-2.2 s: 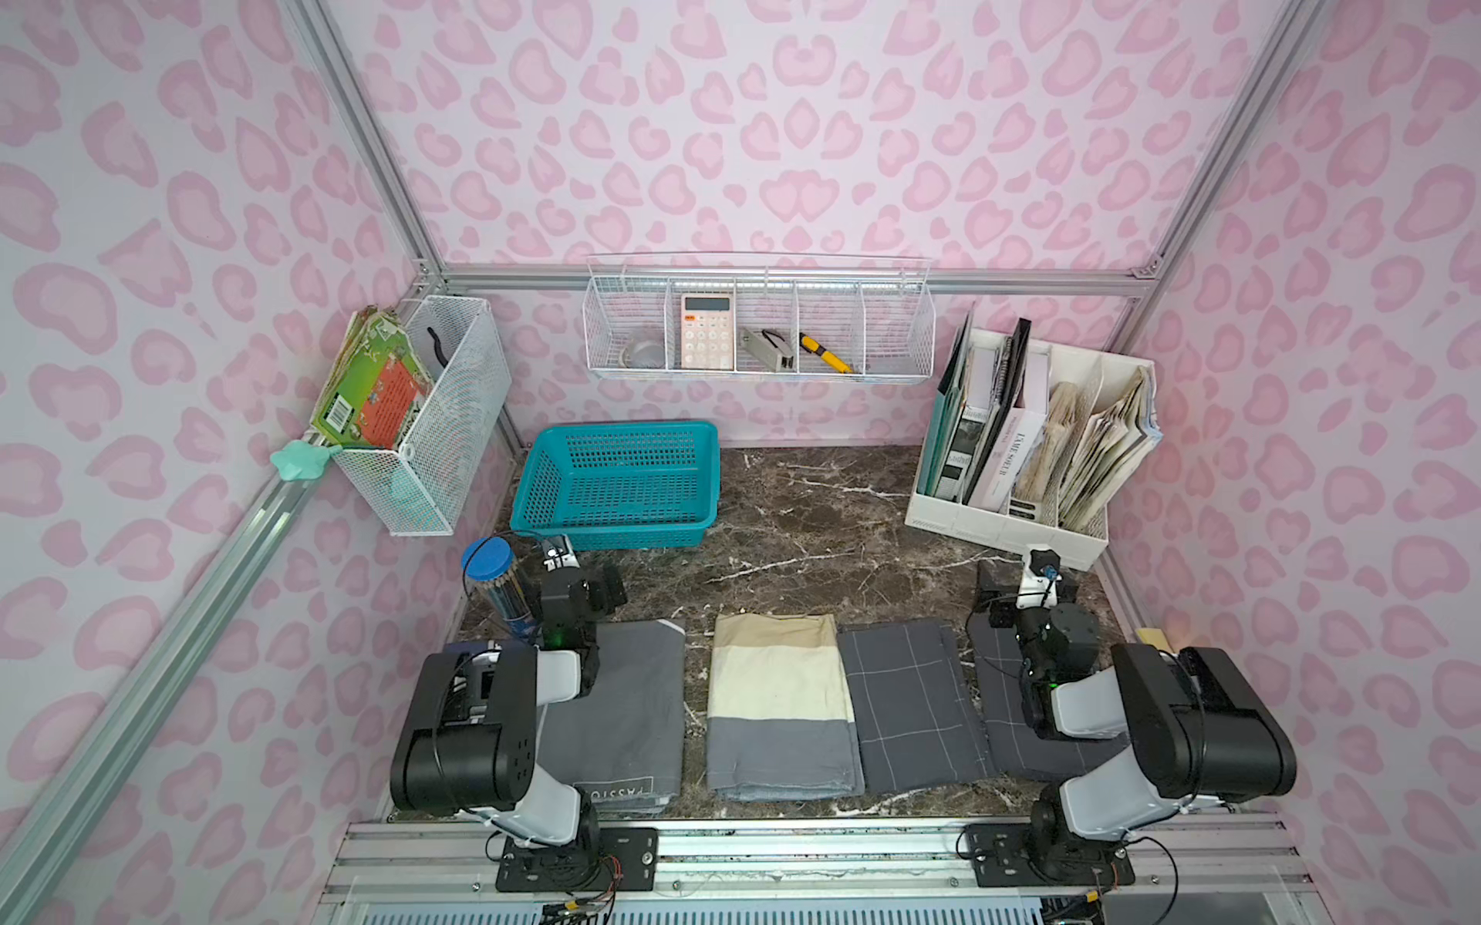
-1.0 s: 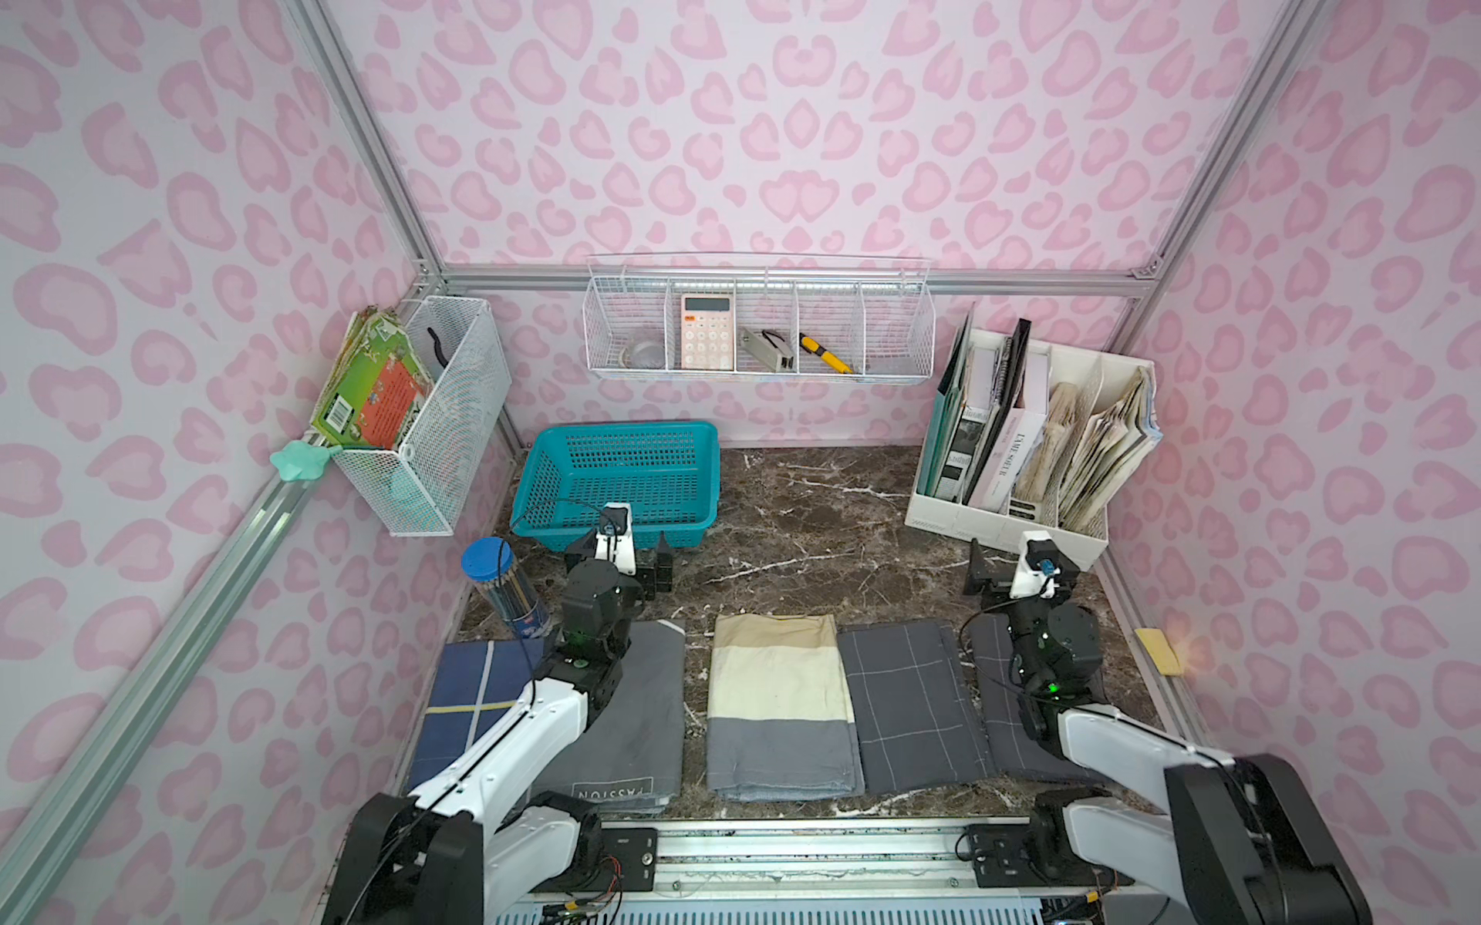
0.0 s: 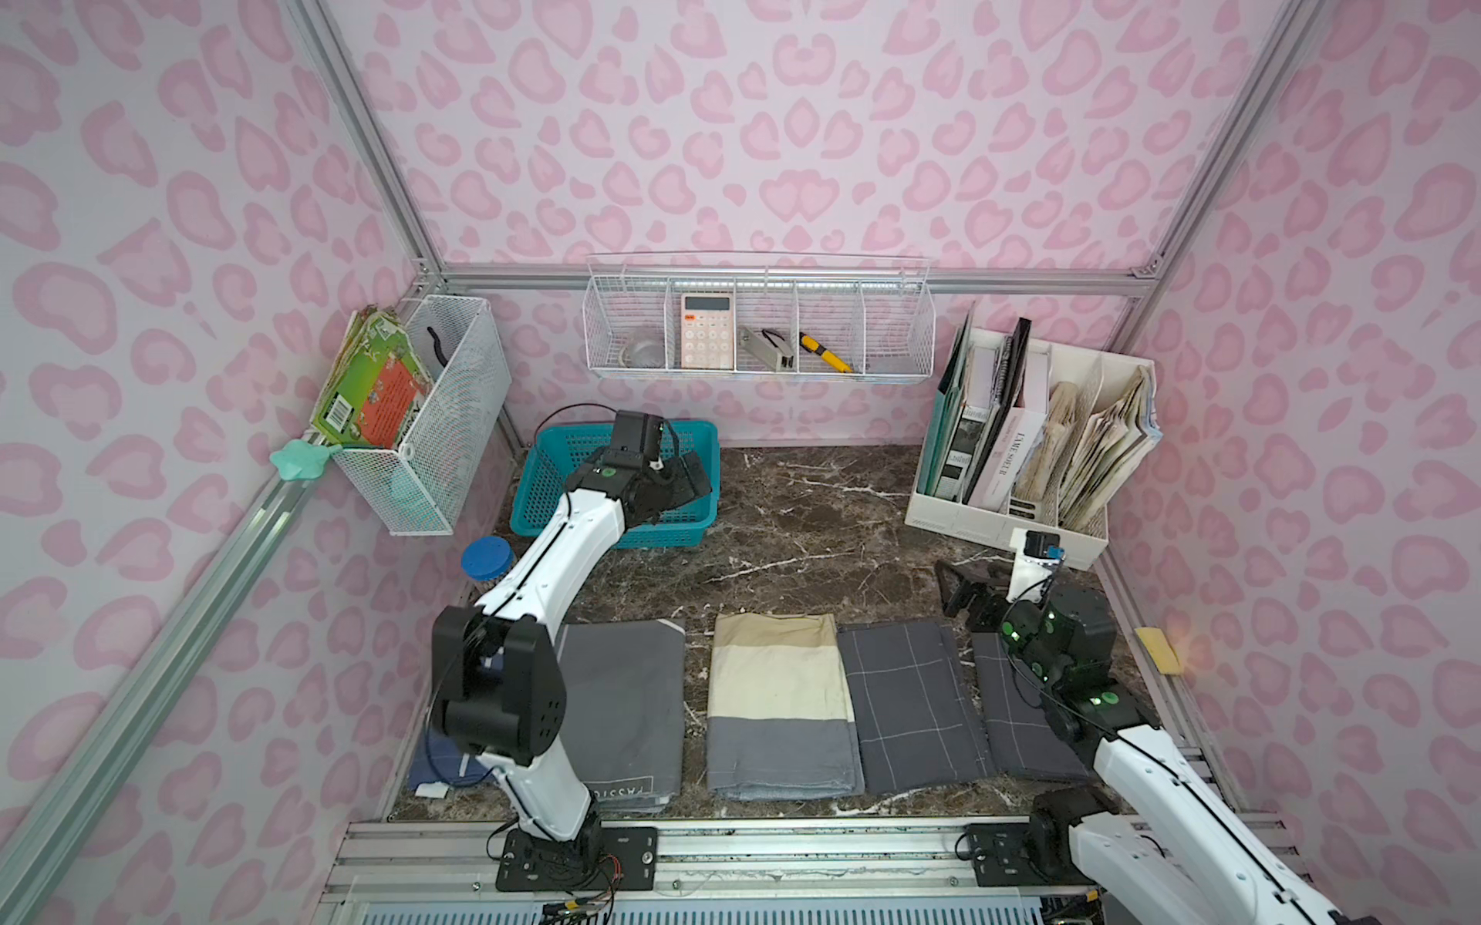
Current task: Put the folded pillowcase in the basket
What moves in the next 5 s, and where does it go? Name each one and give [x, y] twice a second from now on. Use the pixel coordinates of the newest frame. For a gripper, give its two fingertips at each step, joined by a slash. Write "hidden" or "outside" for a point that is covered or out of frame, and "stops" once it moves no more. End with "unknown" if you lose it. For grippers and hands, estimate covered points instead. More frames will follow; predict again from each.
teal plastic basket: [618, 483] [620, 486] [685, 495] [745, 509] [746, 510] [747, 504] [748, 505] stops
robot's left gripper: [656, 501]/[706, 477] [714, 501]/[761, 482] [780, 509]/[826, 496] [843, 529]/[892, 522] [758, 578]/[816, 579] [706, 632]/[756, 626] [719, 630]/[760, 623] [717, 640]/[762, 631] [708, 642]/[759, 633] [720, 640]/[771, 630] [727, 633]/[758, 628]
robot's right gripper: [936, 564]/[986, 566] [912, 581]/[963, 578] [919, 586]/[972, 584] [933, 596]/[987, 600] [856, 649]/[904, 636] [773, 703]/[814, 677] [770, 727]/[811, 703] [779, 707]/[819, 689] [800, 712]/[839, 693] [810, 718]/[849, 699] [813, 719]/[852, 700]

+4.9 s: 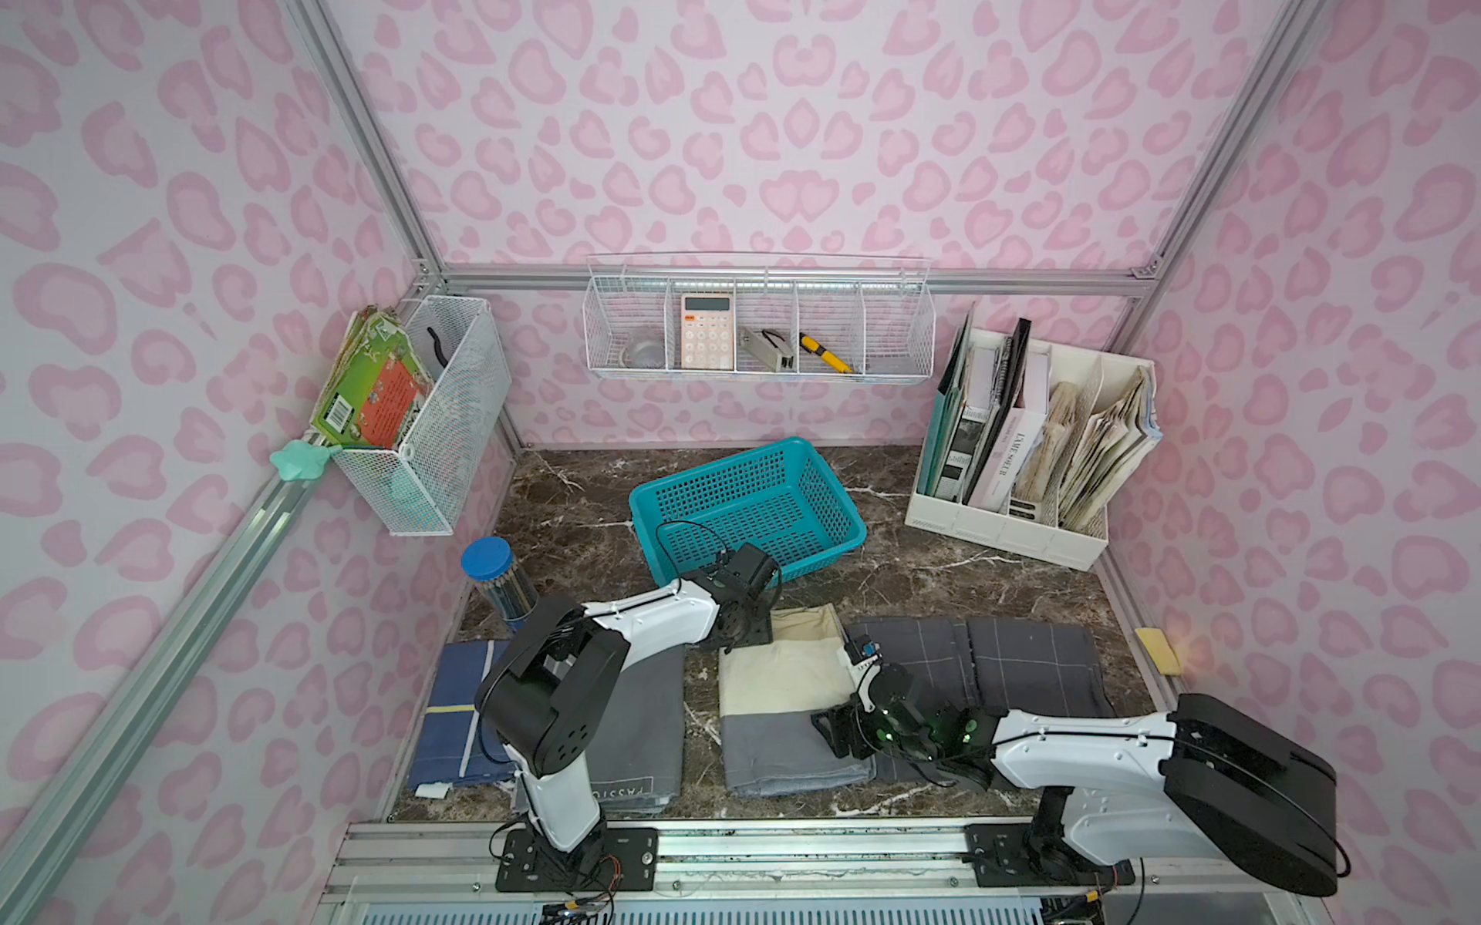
cream and grey pillowcase: [789, 701] [789, 704] [779, 709] [761, 715] [756, 702] [754, 666] [753, 630] [750, 582] [744, 515] [747, 520] [747, 529]
robot's left gripper: [723, 637]/[762, 631] [757, 630]/[761, 630] [707, 663]/[712, 661] [673, 676]/[677, 674] [670, 678]/[675, 676] [667, 683]/[672, 681] [666, 665]/[671, 663] [676, 583]/[681, 581] [694, 533]/[699, 531] [703, 544]/[707, 542] [711, 555]/[720, 550]
robot's right gripper: [813, 719]/[851, 700] [808, 714]/[846, 696] [781, 681]/[819, 665] [792, 721]/[831, 698] [795, 736]/[838, 723] [793, 729]/[806, 725] [805, 675]/[810, 673] [818, 536]/[823, 534] [789, 469]/[794, 466] [777, 482]/[781, 479] [779, 498]/[790, 491]

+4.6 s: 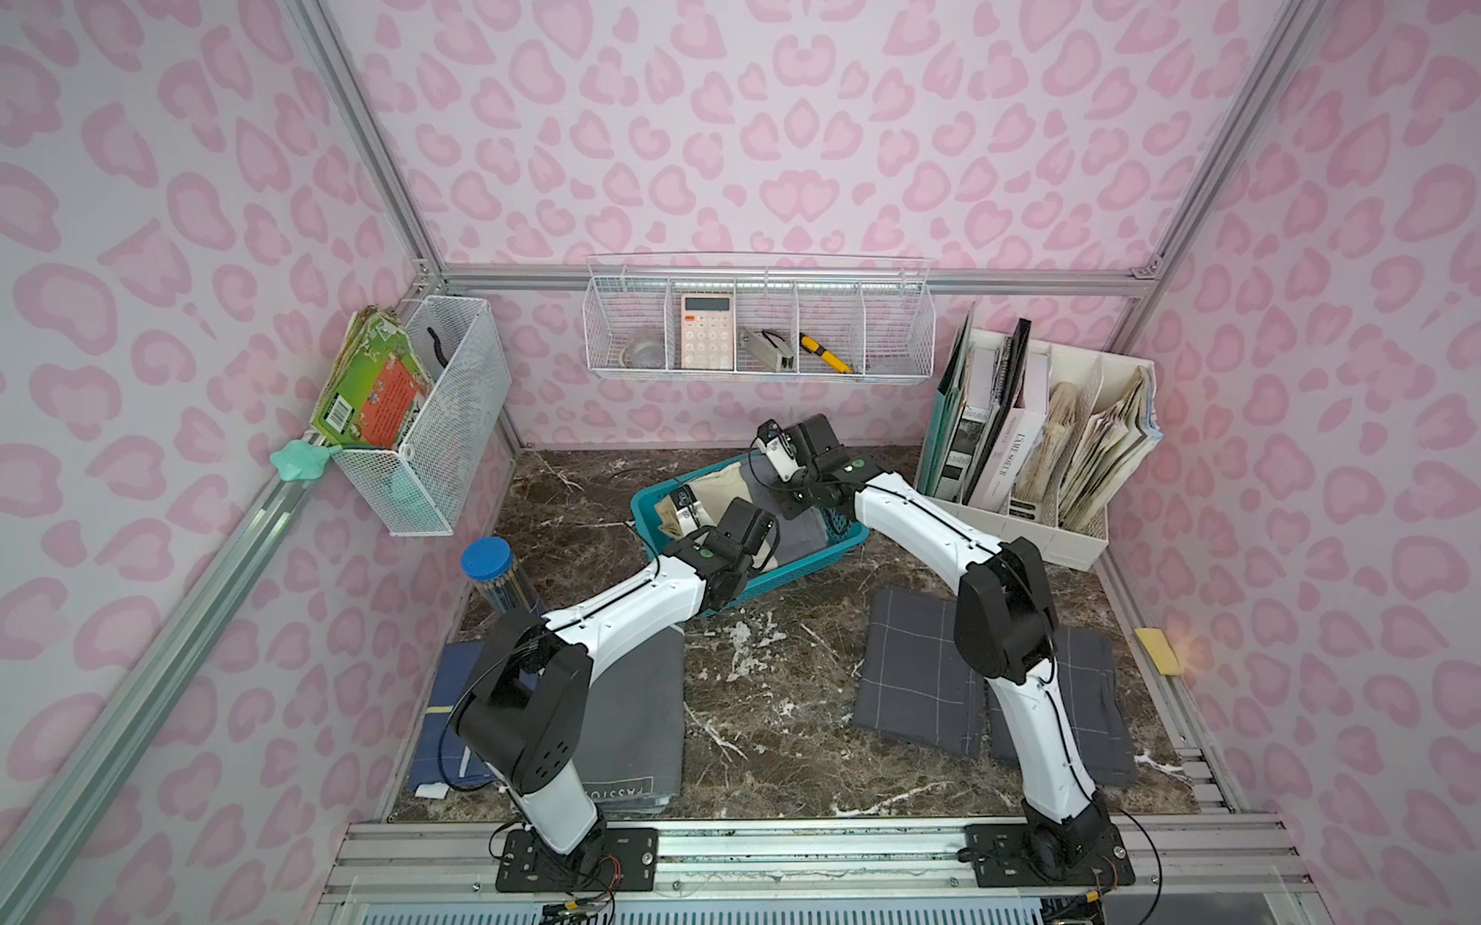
plain grey pillowcase: [609, 715] [609, 715] [609, 715] [609, 715] [609, 715] [609, 715] [609, 715] [652, 714] [696, 713] [727, 710] [734, 708]
robot's left gripper: [706, 549]/[710, 547] [706, 554]/[728, 543] [674, 553]/[721, 529] [652, 603]/[714, 587] [614, 626]/[678, 607] [546, 633]/[613, 605] [533, 644]/[599, 611] [552, 640]/[621, 612] [588, 693]/[652, 665] [601, 730]/[663, 700] [619, 733]/[670, 706]
robot's right gripper: [779, 487]/[783, 485] [772, 502]/[797, 485] [776, 494]/[811, 474] [844, 568]/[890, 552] [769, 670]/[811, 639] [667, 741]/[701, 689] [649, 755]/[679, 701] [724, 719]/[764, 683] [791, 687]/[836, 661] [772, 716]/[815, 685] [781, 684]/[825, 663]

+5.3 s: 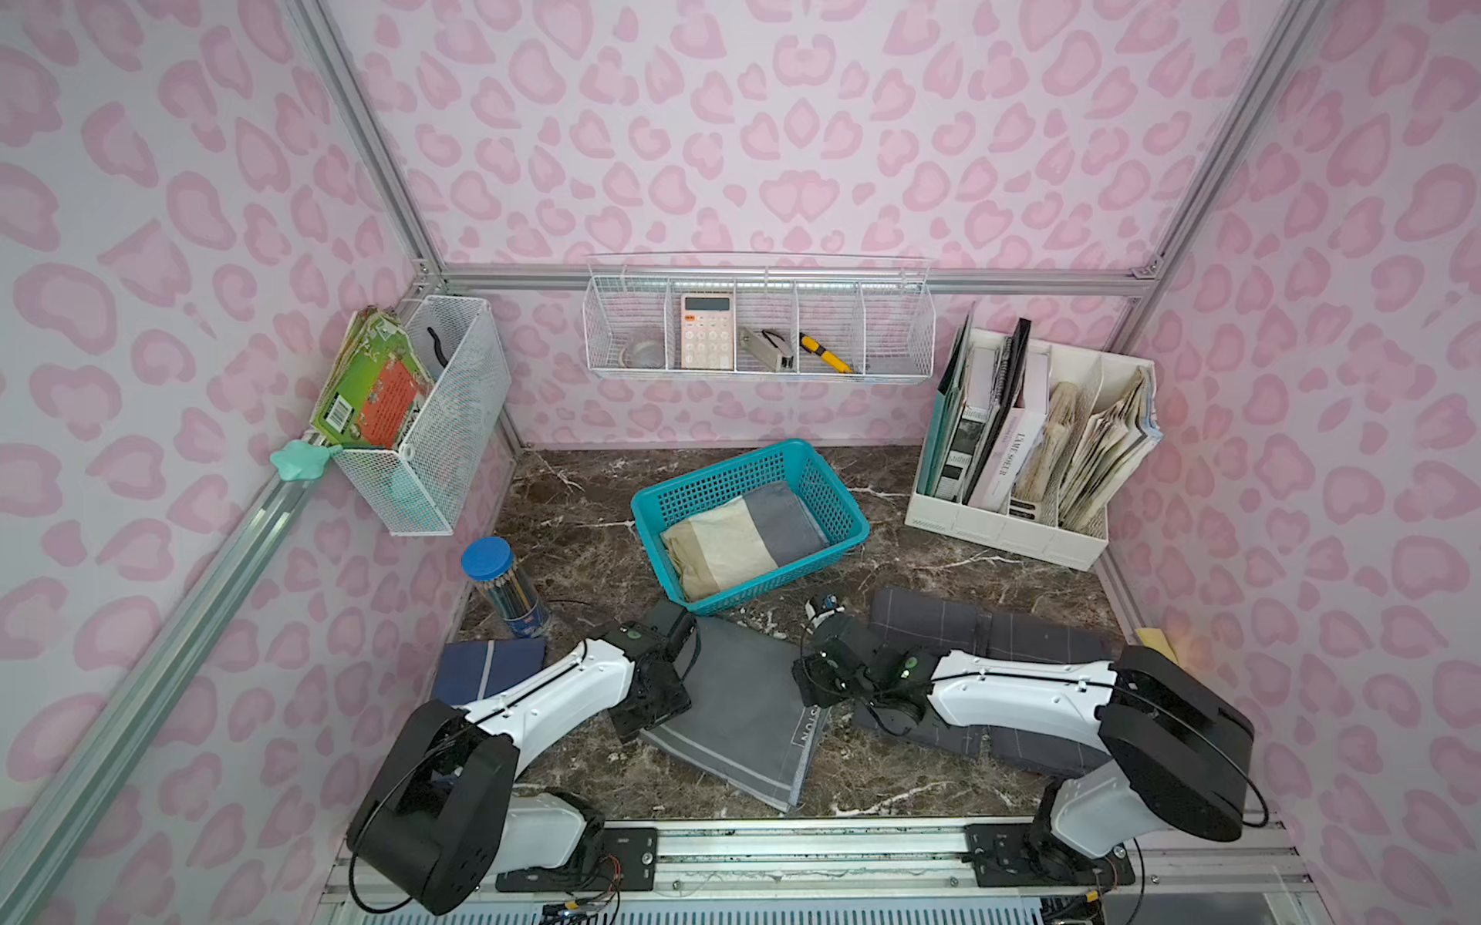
plain grey pillowcase: [736, 708] [740, 708] [746, 717] [742, 704] [740, 627] [738, 534] [739, 505] [741, 520] stops
robot's left gripper: [639, 731]/[674, 711] [657, 723]/[671, 715] [674, 733]/[679, 730] [673, 716]/[679, 713] [665, 655]/[671, 653] [680, 579]/[687, 577] [688, 546]/[693, 543] [707, 557]/[712, 554] [700, 574]/[723, 562] [677, 573]/[725, 546] [633, 592]/[688, 562]
robot's right gripper: [793, 672]/[837, 656] [786, 686]/[824, 673] [787, 695]/[791, 694] [786, 679]/[791, 676] [792, 590]/[797, 588] [791, 479]/[796, 477] [776, 451]/[781, 448] [776, 464]/[780, 462] [764, 480]/[790, 467] [763, 473]/[804, 451] [734, 479]/[773, 458]

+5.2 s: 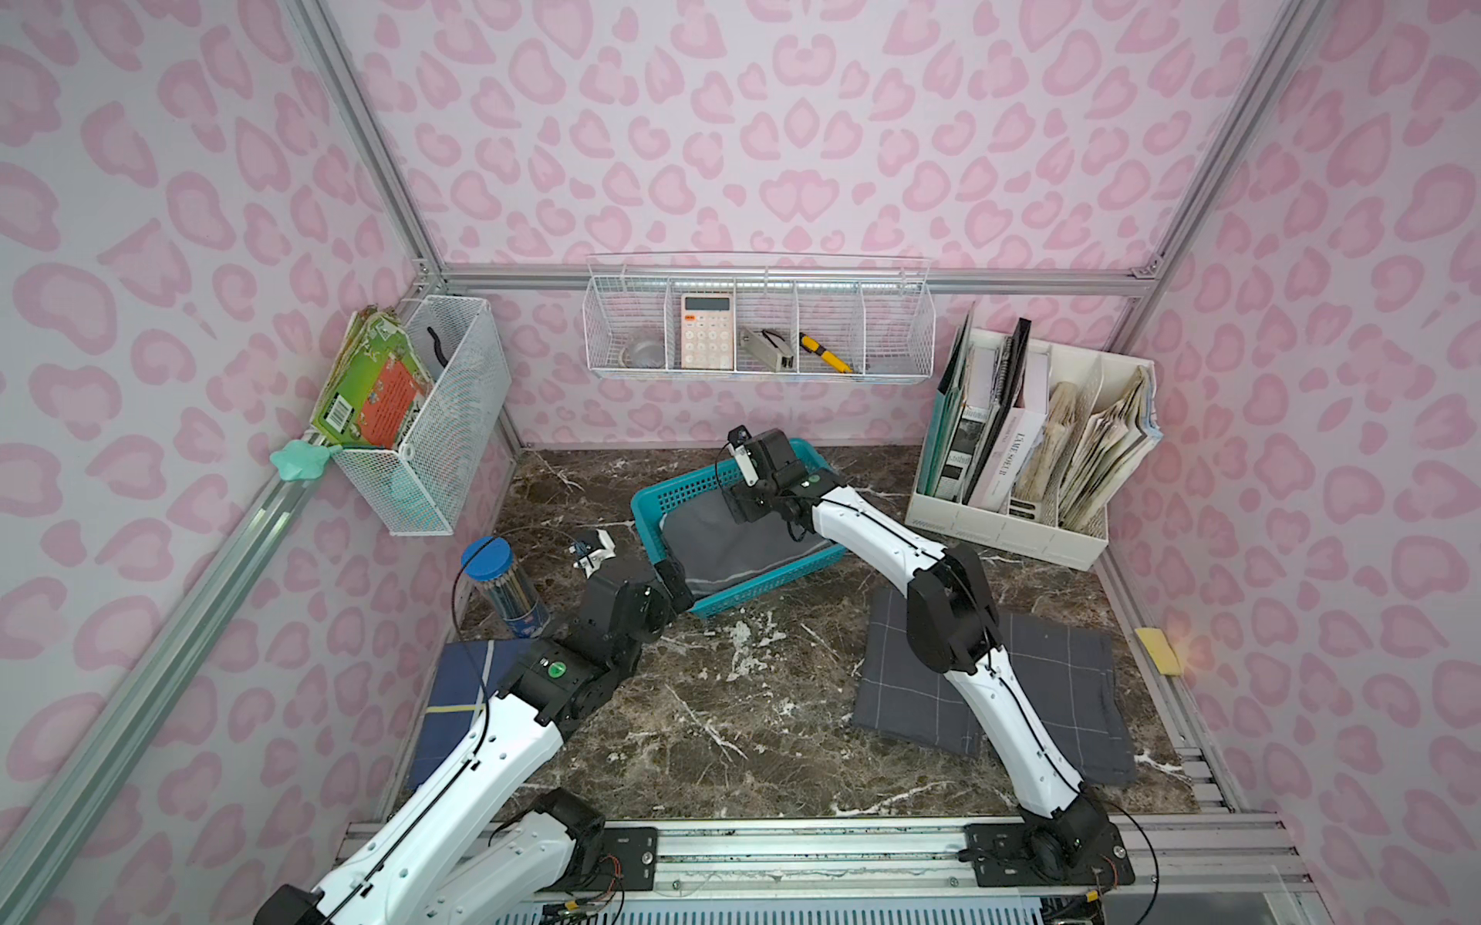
dark checked pillowcase: [923, 671] [923, 671] [923, 671] [923, 671] [923, 671] [923, 671] [912, 669] [890, 674] [865, 683] [840, 692] [833, 694]
robot's left gripper: [622, 598]/[678, 567] [608, 603]/[666, 573] [572, 623]/[632, 589] [584, 621]/[646, 591] [630, 614]/[692, 595] [678, 629]/[739, 619] [680, 632]/[739, 618] [664, 636]/[723, 615] [698, 643]/[757, 630] [698, 677]/[754, 667] [730, 683]/[783, 674]
robot's right gripper: [731, 496]/[769, 475] [741, 492]/[781, 472] [692, 566]/[728, 534] [695, 539]/[735, 508] [835, 555]/[887, 538] [911, 595]/[961, 602] [891, 613]/[937, 621] [810, 640]/[852, 632] [850, 648]/[896, 644] [788, 658]/[830, 643] [848, 660]/[893, 651]

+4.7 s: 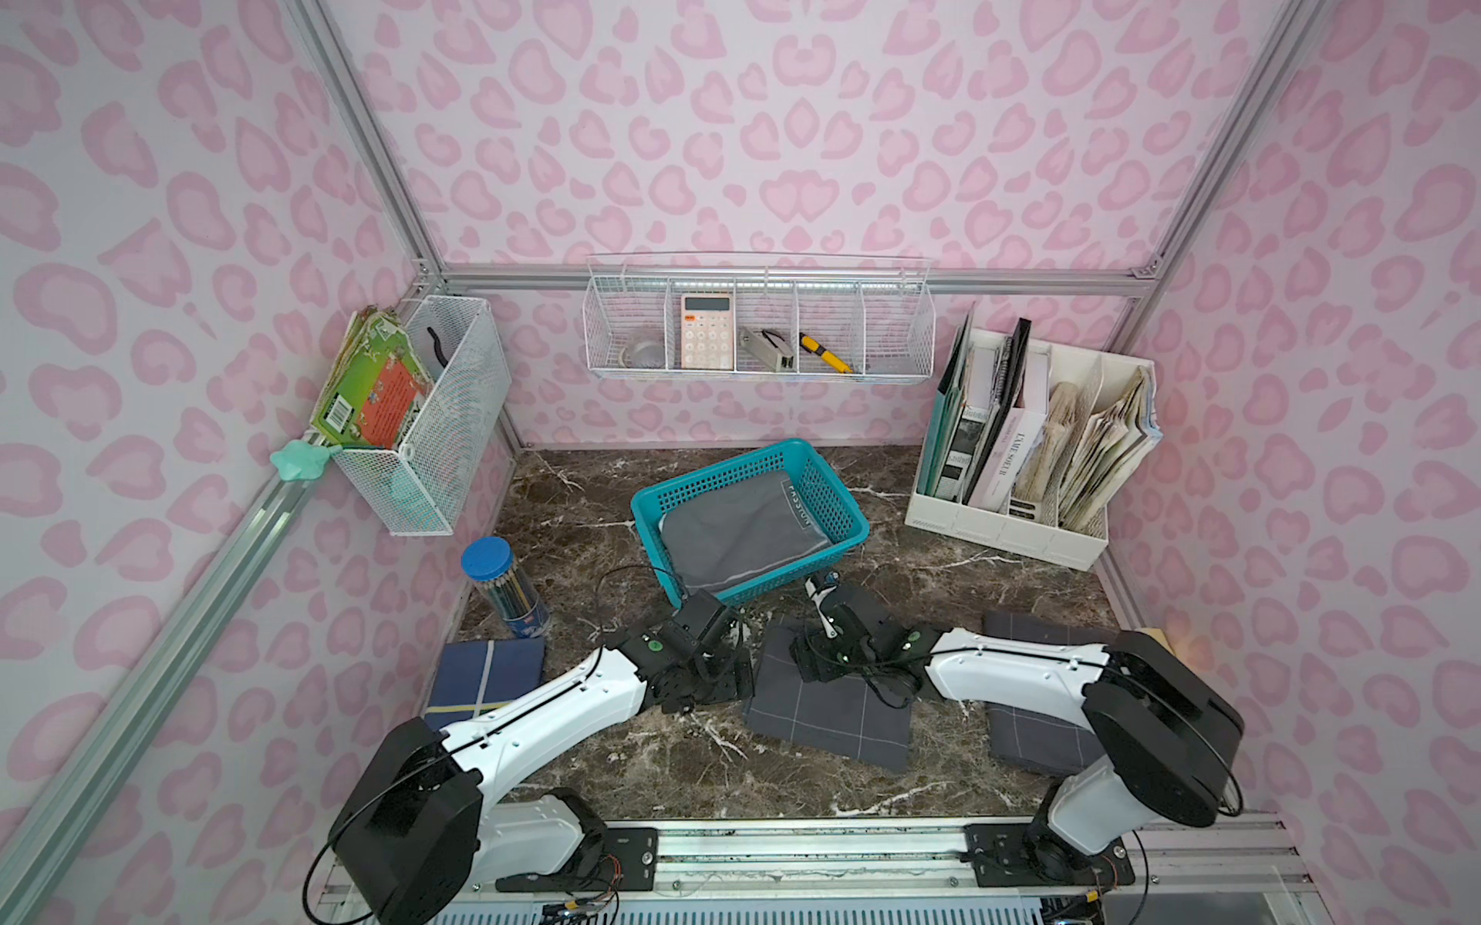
dark checked pillowcase: [833, 694] [827, 695] [801, 698] [801, 698] [796, 698] [802, 696] [805, 662] [788, 583] [771, 504] [756, 520] [752, 530]
robot's left gripper: [698, 692]/[752, 681] [736, 684]/[788, 675] [712, 707]/[768, 698] [714, 702]/[764, 693] [714, 708]/[749, 701] [742, 702]/[748, 701] [763, 669]/[769, 669] [742, 585]/[749, 585] [700, 539]/[705, 537] [696, 546]/[701, 543] [695, 560]/[699, 557]
robot's right gripper: [792, 650]/[835, 635] [855, 673]/[901, 667] [823, 657]/[864, 651] [855, 678]/[896, 677] [840, 685]/[873, 683] [850, 689]/[858, 689] [865, 656]/[868, 655] [865, 541]/[869, 540] [801, 467]/[804, 466] [786, 484]/[789, 483] [784, 503]/[787, 503]

